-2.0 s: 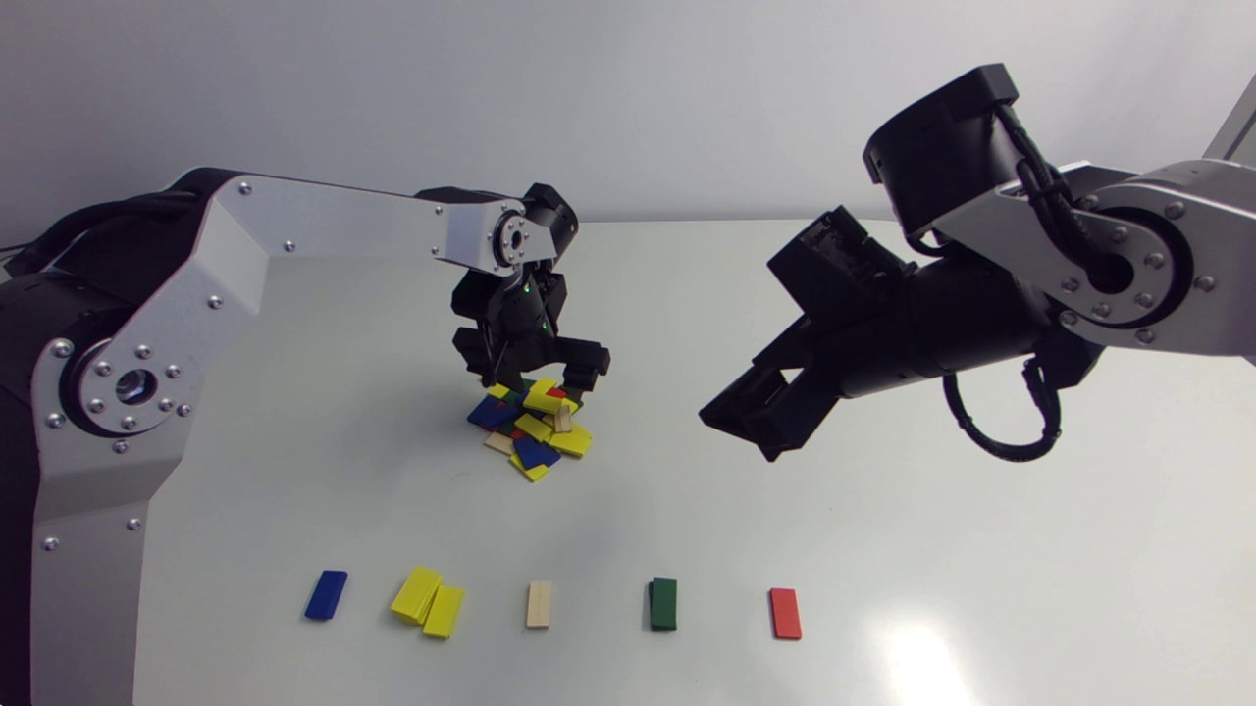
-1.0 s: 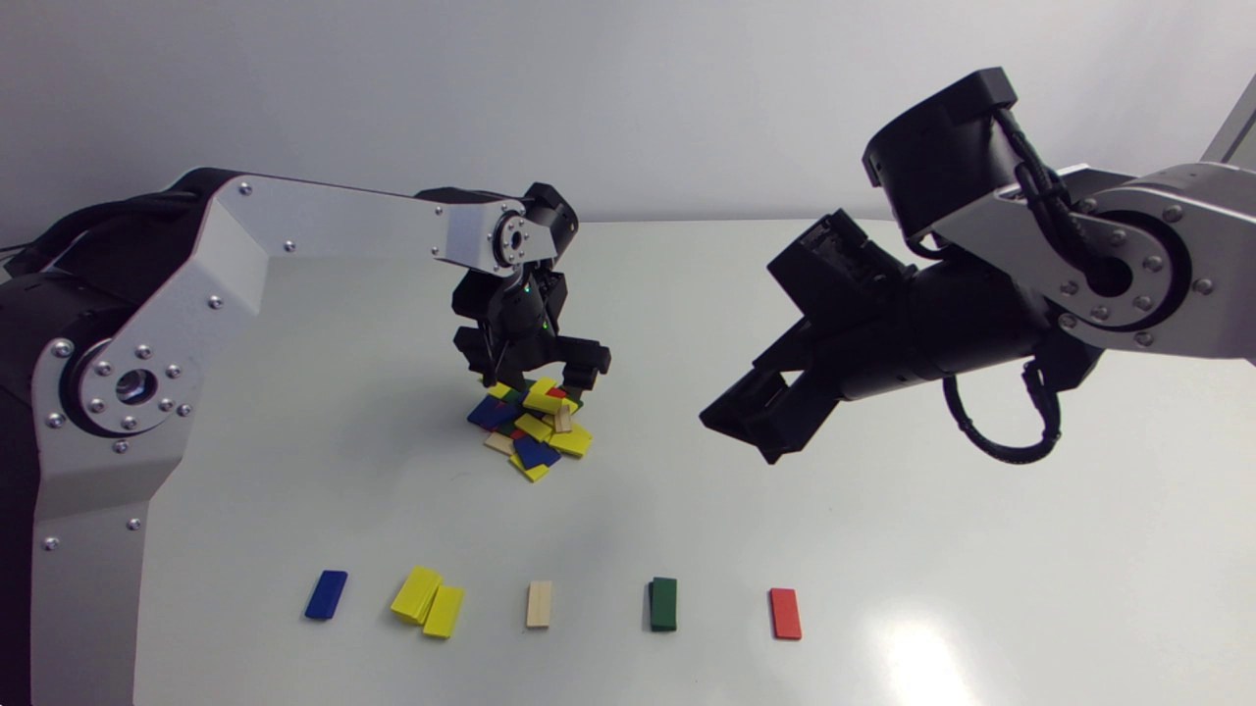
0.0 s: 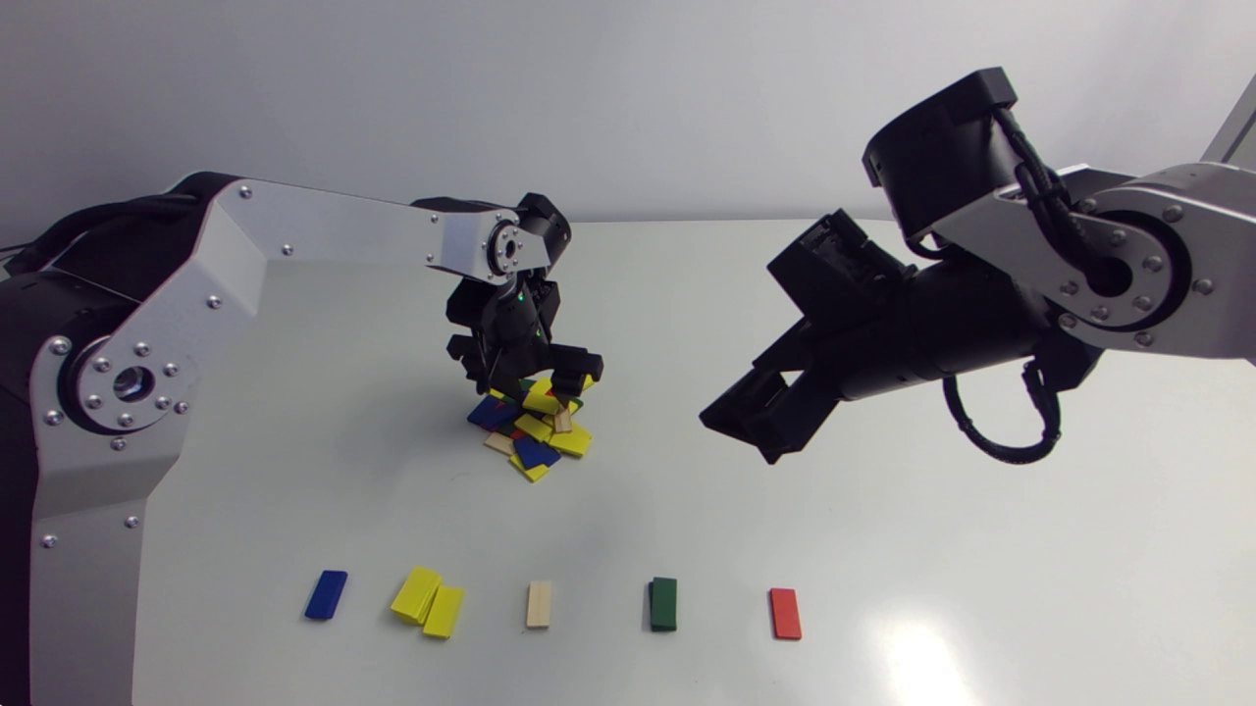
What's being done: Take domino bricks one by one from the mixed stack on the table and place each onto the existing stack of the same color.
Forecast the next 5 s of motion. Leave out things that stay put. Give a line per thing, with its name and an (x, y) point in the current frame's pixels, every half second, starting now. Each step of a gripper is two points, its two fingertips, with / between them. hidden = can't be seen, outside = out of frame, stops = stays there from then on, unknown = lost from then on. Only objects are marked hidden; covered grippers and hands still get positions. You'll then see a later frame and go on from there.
robot's left gripper: (516, 401)/(567, 412) (521, 405)/(562, 413) (525, 405)/(559, 412) (515, 406)/(560, 417) (517, 413)/(559, 436) (505, 396)/(540, 425) (521, 407)/(553, 438) stops

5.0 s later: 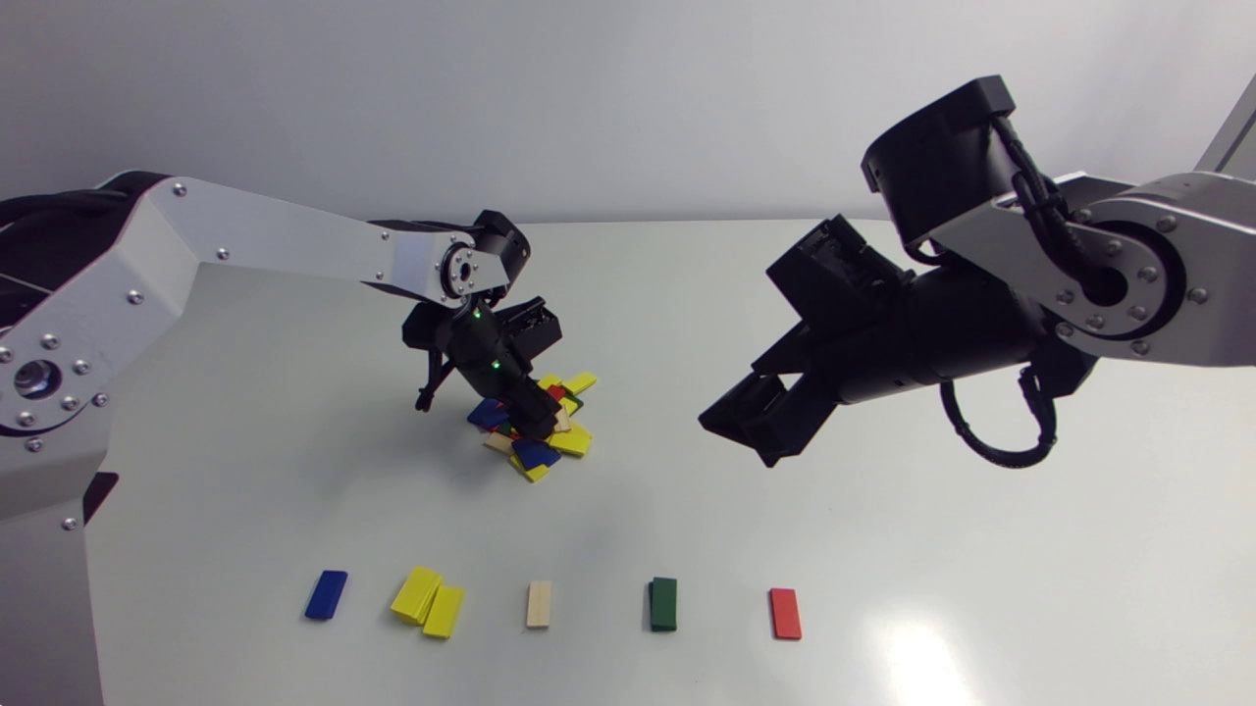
yellow domino brick: (538, 414) (538, 414) (536, 413) (528, 423) (497, 480) (466, 537) (443, 590) (446, 600) stops
robot's left gripper: (517, 412)/(547, 444) (519, 413)/(546, 443) (525, 418)/(544, 439) (520, 412)/(539, 433) (493, 426)/(507, 455) (459, 563)/(451, 607) (451, 588)/(435, 635) (454, 594)/(438, 642) stops

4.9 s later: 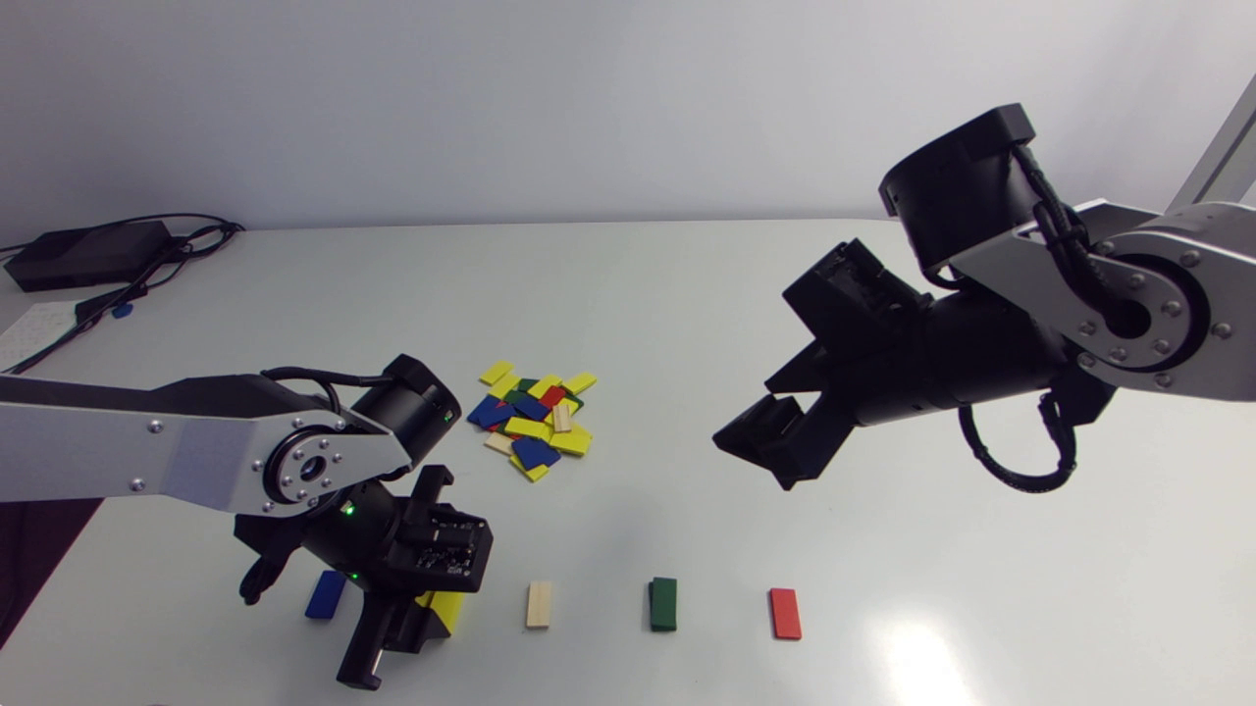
robot's left gripper: (457, 594)/(441, 642) (460, 579)/(433, 658) (457, 579)/(427, 663) (454, 591)/(432, 651) (452, 596)/(435, 640) (462, 569)/(432, 650) (444, 568)/(408, 658) (429, 561)/(392, 650) (432, 561)/(398, 642) (432, 572)/(405, 634) (429, 583)/(409, 628)

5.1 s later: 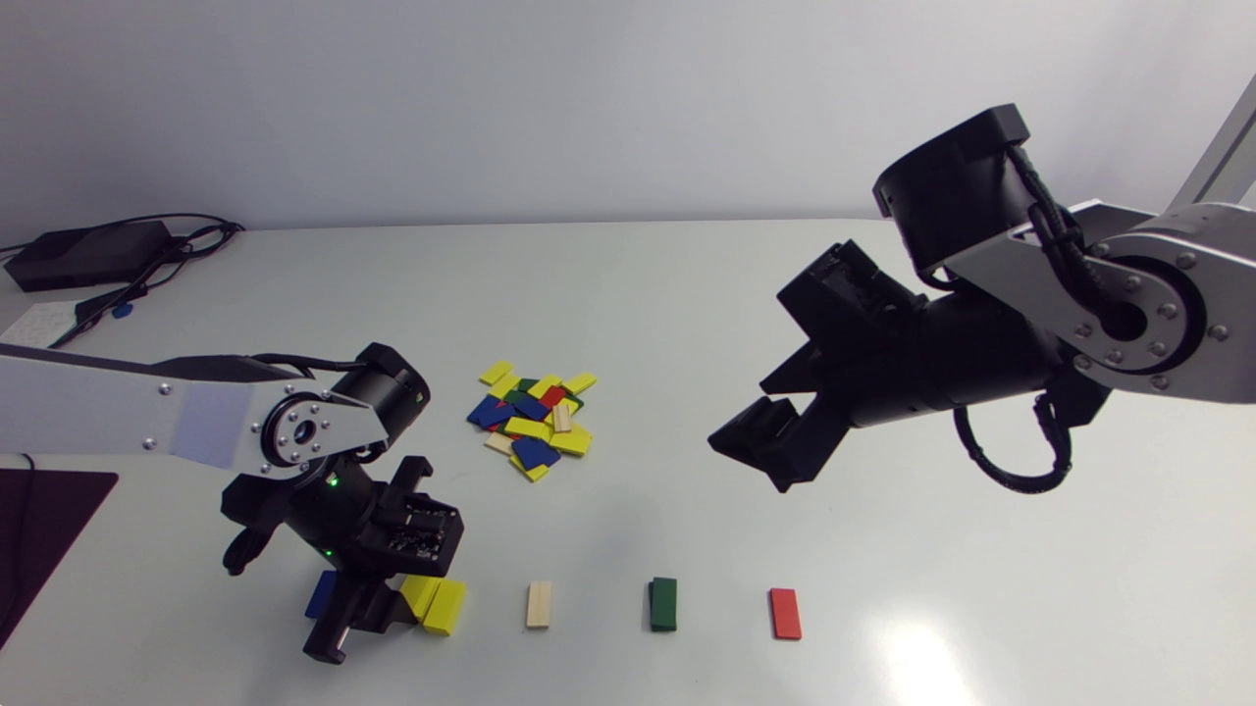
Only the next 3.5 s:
robot's left gripper: (430, 583)/(410, 628) (437, 569)/(403, 645) (426, 558)/(389, 645) (413, 549)/(382, 624) (405, 568)/(390, 603) (400, 574)/(387, 604) stops

